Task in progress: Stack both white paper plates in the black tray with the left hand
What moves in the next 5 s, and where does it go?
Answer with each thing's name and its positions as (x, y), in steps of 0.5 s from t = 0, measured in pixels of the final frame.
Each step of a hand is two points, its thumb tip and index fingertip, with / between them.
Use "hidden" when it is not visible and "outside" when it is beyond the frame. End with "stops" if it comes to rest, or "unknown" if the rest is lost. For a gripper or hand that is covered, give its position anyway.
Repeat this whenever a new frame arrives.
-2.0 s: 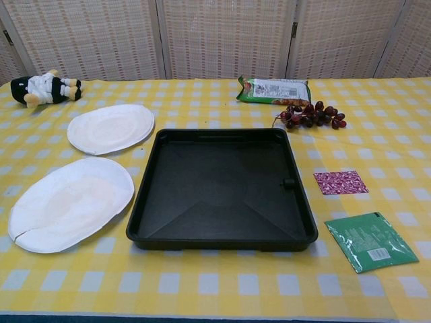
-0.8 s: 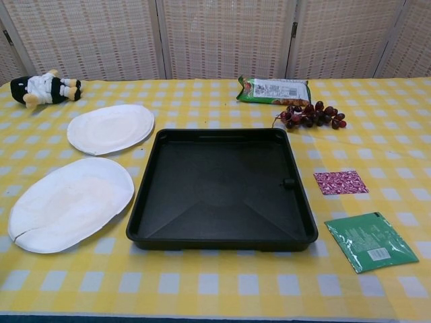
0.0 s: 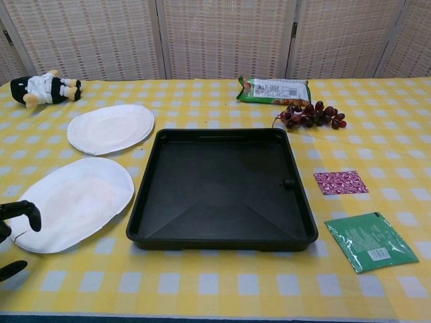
cracked white paper plate: (71, 205) (71, 205) (73, 203) (73, 196) (71, 188) (53, 170) (53, 139) (79, 112) (141, 127) (189, 145) (203, 169)
left robot hand: (26, 263)/(37, 230) (44, 261)/(55, 229) (50, 247)/(57, 227) (43, 223)/(48, 221) (35, 206)/(40, 204) (11, 157)/(17, 156) (11, 113)/(17, 111) (39, 81)/(46, 80) (112, 97)/(118, 95) (170, 114)/(175, 112) (186, 159)/(190, 158)

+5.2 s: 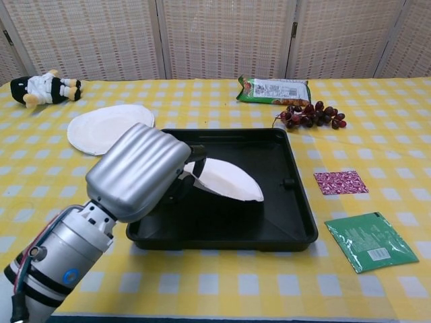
left robot hand: (192, 177)/(196, 176) (182, 199)/(196, 176) (163, 200)/(190, 144) (107, 159)/(125, 112) (61, 142)/(73, 110) (66, 154)/(78, 128) (78, 160)/(89, 137) (82, 160)/(93, 140) (85, 158)/(93, 142) (87, 154)/(90, 146) (94, 149)/(95, 143)

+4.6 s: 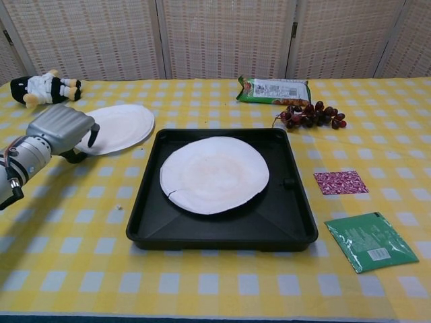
white paper plate: (111, 129) (115, 126) (119, 125) (122, 121) (123, 109) (135, 103) (164, 112) (197, 133) (218, 147) (223, 147) (220, 155)
left robot hand: (88, 153)/(90, 147) (95, 148)/(96, 142) (102, 143)/(102, 139) (104, 131)/(103, 128) (100, 106)/(98, 103) (104, 103)/(102, 100) (126, 116)/(124, 112) (160, 139)/(158, 135) (184, 153)/(183, 149) (189, 156)/(189, 153) (189, 166)/(207, 128)

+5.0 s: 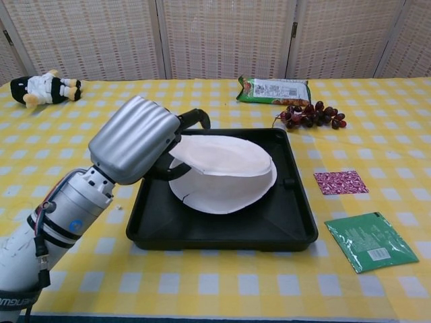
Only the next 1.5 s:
white paper plate: (220, 155) (225, 173) (226, 177) (226, 177)
left robot hand: (189, 166)/(207, 128) (199, 195)/(229, 140) (166, 193)/(201, 129) (40, 149)/(63, 78)

